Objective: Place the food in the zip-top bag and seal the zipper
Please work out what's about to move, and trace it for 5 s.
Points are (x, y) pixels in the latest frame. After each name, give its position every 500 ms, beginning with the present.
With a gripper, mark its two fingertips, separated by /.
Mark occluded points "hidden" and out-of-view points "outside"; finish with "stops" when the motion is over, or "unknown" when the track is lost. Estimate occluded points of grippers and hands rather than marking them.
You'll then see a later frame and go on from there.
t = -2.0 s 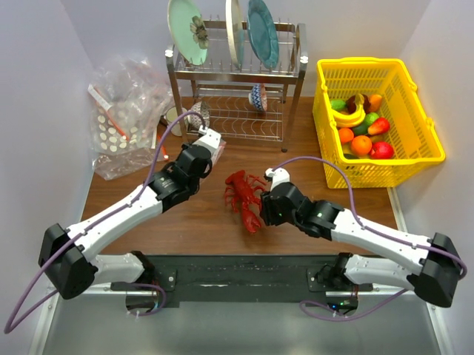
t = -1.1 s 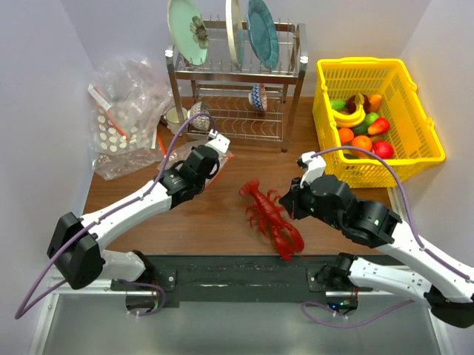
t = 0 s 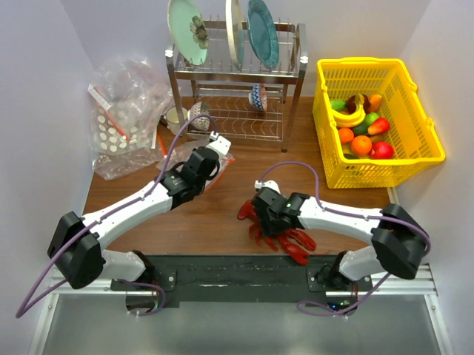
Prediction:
red toy lobster: (276, 229) (266, 225) (261, 224) (259, 225) (254, 223) (251, 215) (249, 213) (248, 213) (250, 213) (253, 214) (253, 217)
clear zip-top bag with orange zipper: (197, 163) (197, 163) (197, 164) (198, 164) (199, 165) (201, 165) (205, 170) (211, 176) (217, 179) (226, 183) (224, 188)
robot's left gripper: (196, 163)/(196, 163) (195, 164)/(195, 164) (197, 164)/(197, 164) (197, 164)/(197, 164) (197, 165)/(197, 165) (198, 165)/(198, 165) (207, 169)/(207, 169) (217, 176)/(217, 176) (231, 177)/(231, 177) (236, 180)/(236, 180) (239, 200)/(239, 200)
robot's right gripper: (267, 231)/(282, 224) (252, 222)/(266, 216) (259, 229)/(274, 222) (254, 232)/(268, 223) (256, 229)/(266, 222) (252, 221)/(263, 213) (242, 218)/(252, 211) (240, 216)/(251, 209) (241, 215)/(251, 208) (244, 214)/(255, 207) (249, 207)/(266, 202)

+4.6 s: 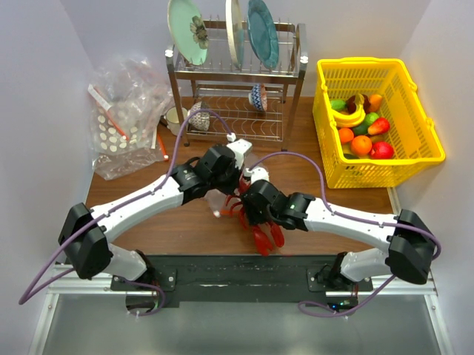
red toy lobster: (254, 214) (252, 218) (250, 220) (248, 220) (246, 221) (245, 221) (242, 221) (242, 219) (242, 215) (245, 217) (251, 224)
clear zip-top bag with orange zipper: (227, 183) (223, 189) (219, 194) (217, 191) (215, 189) (214, 190) (211, 190) (210, 190) (210, 191) (212, 191) (216, 191)
robot's left gripper: (238, 185)/(238, 185) (239, 201)/(239, 201) (237, 201)/(237, 201) (237, 200)/(237, 200) (236, 201)/(236, 201) (237, 196)/(237, 196) (237, 194)/(237, 194) (239, 196)/(239, 196) (239, 192)/(239, 192) (234, 195)/(234, 195) (240, 191)/(240, 191)
robot's right gripper: (248, 214)/(261, 208) (250, 209)/(268, 203) (271, 233)/(286, 229) (264, 240)/(278, 237) (259, 238)/(268, 235) (259, 233)/(267, 229) (260, 234)/(267, 230) (258, 226)/(266, 221) (259, 222)/(267, 216) (261, 224)/(266, 219) (256, 220)/(257, 218)

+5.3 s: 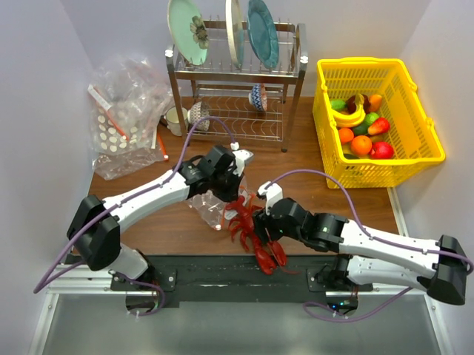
red toy lobster: (251, 228) (250, 226) (247, 227) (247, 227) (247, 227) (247, 226) (247, 221) (240, 220) (243, 217) (246, 213) (247, 209)
clear zip-top bag with orange zipper: (218, 195) (219, 195) (219, 192) (219, 192) (219, 191) (219, 191) (219, 190) (218, 189) (221, 194) (224, 199) (229, 203)
robot's left gripper: (237, 198)/(237, 198) (235, 198)/(235, 198) (234, 197)/(234, 197) (234, 197)/(234, 197) (234, 197)/(234, 197) (234, 197)/(234, 197) (234, 197)/(234, 197) (237, 193)/(237, 193) (240, 198)/(240, 198) (242, 194)/(242, 194) (250, 207)/(250, 207)
robot's right gripper: (253, 232)/(267, 221) (257, 256)/(278, 242) (251, 262)/(272, 247) (258, 253)/(277, 241) (267, 250)/(285, 242) (264, 254)/(278, 247) (266, 245)/(273, 242) (264, 244)/(271, 239) (261, 239)/(267, 233) (261, 225)/(269, 221) (263, 223)/(270, 219)

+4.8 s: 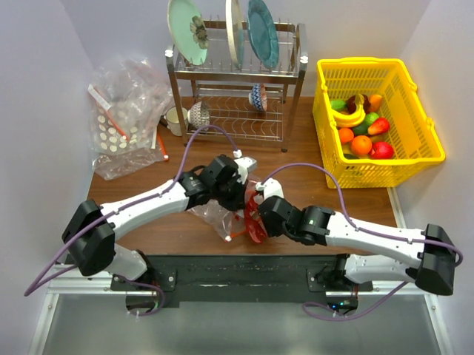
red toy lobster: (248, 210) (247, 204) (250, 191) (251, 201) (250, 202) (250, 201) (250, 195) (250, 185) (249, 178) (241, 177) (230, 171)
clear zip-top bag with orange zipper: (226, 203) (236, 200) (240, 186) (241, 195) (241, 196) (240, 195) (242, 190) (247, 179) (248, 172) (241, 171) (235, 167)
robot's left gripper: (245, 206)/(245, 206) (253, 209)/(253, 209) (260, 207)/(260, 207) (257, 196)/(257, 196) (253, 187)/(253, 187) (253, 187)/(253, 187) (253, 172)/(253, 172) (240, 161)/(240, 161) (244, 152)/(244, 152) (237, 161)/(237, 161) (228, 150)/(228, 150)
robot's right gripper: (266, 223)/(273, 219) (261, 216)/(269, 212) (262, 208)/(270, 207) (262, 203)/(275, 203) (271, 205)/(282, 205) (265, 206)/(270, 205) (270, 174)/(270, 174) (268, 170)/(269, 170) (271, 155)/(271, 155) (253, 179)/(266, 175) (290, 139)/(306, 139)

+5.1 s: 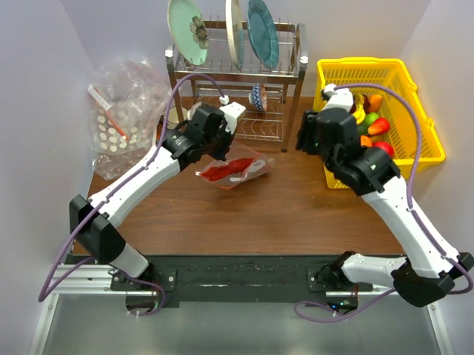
red toy lobster: (228, 169) (232, 161) (220, 171) (222, 170) (223, 169) (224, 169) (225, 169) (226, 169) (225, 172) (230, 174) (240, 173)
clear zip-top bag with orange zipper: (235, 166) (230, 161) (224, 169) (226, 169) (227, 169) (228, 169) (230, 169) (230, 169) (229, 170) (230, 171) (234, 169)
large orange: (361, 146) (361, 146) (361, 146) (361, 146) (360, 146) (362, 139) (367, 122) (331, 112) (270, 140) (246, 159) (253, 159)
small orange: hidden (345, 135) (345, 135) (345, 135) (345, 135) (346, 137) (349, 142) stops
robot's left gripper: (228, 149)/(228, 149) (223, 146)/(223, 146) (220, 151)/(220, 151) (222, 152)/(222, 152) (221, 151)/(221, 151) (222, 151)/(222, 151) (223, 151)/(223, 151) (224, 151)/(224, 151) (225, 152)/(225, 152) (231, 150)/(231, 150) (240, 151)/(240, 151)
robot's right gripper: (299, 133)/(314, 134) (348, 107)/(361, 113) (351, 118)/(369, 130) (357, 131)/(373, 144) (354, 137)/(370, 152) (360, 133)/(372, 146) (369, 117)/(383, 131) (338, 103)/(352, 110) (259, 145)/(270, 141) (234, 168)/(247, 161) (248, 160)/(265, 157)

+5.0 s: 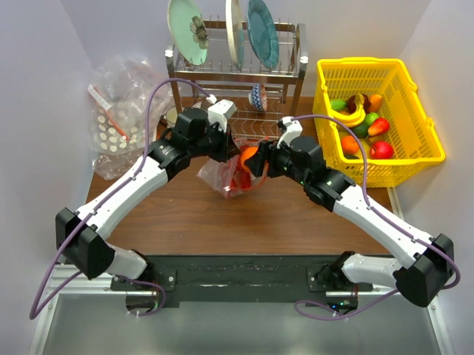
red toy lobster: (240, 173) (250, 177) (252, 172) (245, 169) (240, 162) (240, 159) (243, 148) (239, 163) (240, 166) (224, 170) (223, 171)
clear zip-top bag with orange zipper: (233, 169) (241, 176) (243, 169) (237, 166) (234, 161) (240, 159) (239, 145) (236, 159) (239, 163) (223, 168) (221, 169)
large orange: (253, 159) (252, 153) (254, 155) (246, 151) (237, 144) (237, 142) (240, 129) (240, 142) (244, 145) (235, 150) (235, 150)
robot's left gripper: (240, 151)/(240, 151) (248, 154)/(248, 154) (247, 150)/(247, 150) (246, 149)/(246, 149) (231, 139)/(231, 139) (219, 141)/(219, 141) (217, 137)/(217, 137) (224, 147)/(224, 147) (217, 135)/(217, 135) (221, 149)/(221, 149) (220, 146)/(220, 146)
robot's right gripper: (247, 162)/(264, 158) (246, 155)/(269, 153) (267, 160)/(286, 159) (275, 175)/(277, 175) (278, 140)/(279, 140) (269, 161)/(270, 161) (261, 142)/(261, 142) (254, 166)/(254, 166) (262, 148)/(262, 148) (257, 166)/(270, 164) (315, 122)/(330, 124)

